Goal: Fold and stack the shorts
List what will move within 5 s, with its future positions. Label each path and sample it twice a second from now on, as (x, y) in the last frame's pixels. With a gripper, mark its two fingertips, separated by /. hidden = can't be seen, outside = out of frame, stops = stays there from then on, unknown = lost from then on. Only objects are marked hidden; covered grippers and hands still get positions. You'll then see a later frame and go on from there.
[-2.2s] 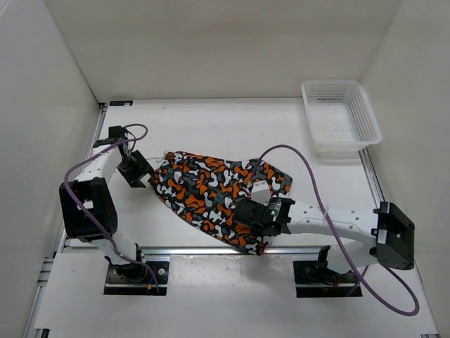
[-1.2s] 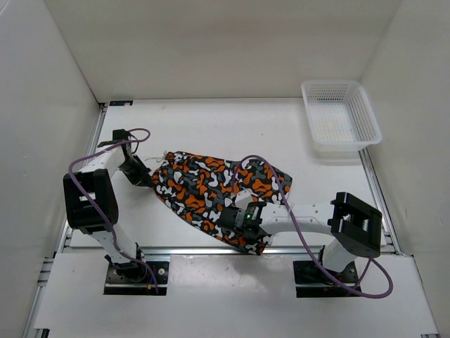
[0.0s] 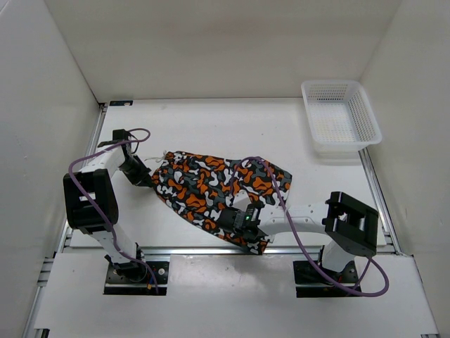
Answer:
robot's right gripper: (254, 234)/(254, 234) (255, 235)/(263, 232) (256, 234)/(257, 234) (262, 230)/(263, 229) (261, 228)/(271, 227) (263, 233)/(269, 233) (265, 233)/(268, 232) (266, 233)/(266, 233) (268, 227)/(268, 227) (265, 225)/(265, 225) (265, 232)/(265, 232)

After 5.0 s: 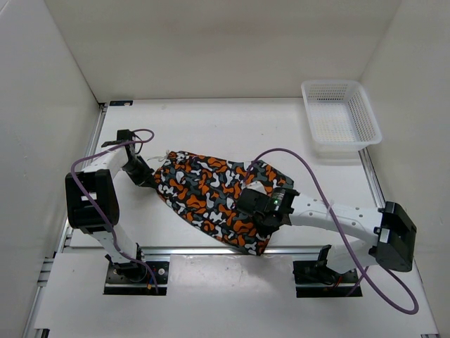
orange camouflage shorts: (223, 196) (223, 196) (223, 201) (222, 202) (221, 202) (211, 180) (210, 176) (199, 176) (195, 175) (206, 177) (214, 179)
robot's left gripper: (155, 186)/(155, 186) (155, 186)/(155, 186) (154, 187)/(155, 186) (148, 191)/(161, 180) (156, 186)/(156, 186) (142, 191)/(147, 186) (134, 198)/(148, 183) (135, 184)/(136, 183) (135, 146)/(136, 145) (182, 152)/(184, 152) (212, 164)/(214, 165)
robot's right gripper: (265, 232)/(265, 232) (262, 237)/(262, 237) (251, 262)/(259, 254) (257, 230)/(277, 226) (268, 222)/(281, 226) (260, 177)/(264, 178) (243, 163)/(262, 164) (259, 171)/(280, 172) (268, 173)/(289, 175) (263, 180)/(268, 180) (263, 191)/(266, 192)

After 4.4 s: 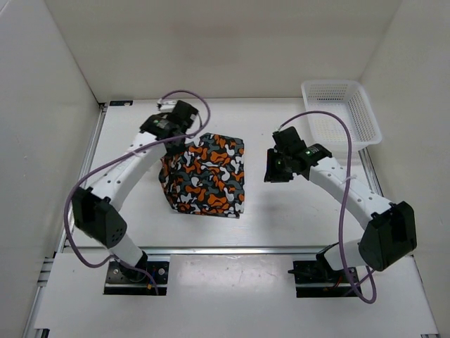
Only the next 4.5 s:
orange camouflage shorts: (205, 177) (212, 178) (219, 179) (222, 178) stops
robot's left gripper: (170, 152)/(172, 151) (209, 163)/(211, 163) (215, 164)/(217, 164) (224, 167)/(226, 167) (241, 177)/(243, 178) (234, 175)/(237, 174) (223, 161)/(239, 159) (206, 159)/(206, 159) (201, 169)/(201, 169) (183, 136)/(205, 130)
robot's right gripper: (265, 180)/(270, 180) (258, 190)/(262, 190) (255, 189)/(263, 191) (249, 187)/(249, 187) (248, 186)/(248, 186) (248, 186)/(248, 186) (259, 194)/(268, 197) (251, 169)/(251, 169) (243, 177)/(243, 177) (274, 139)/(298, 144)

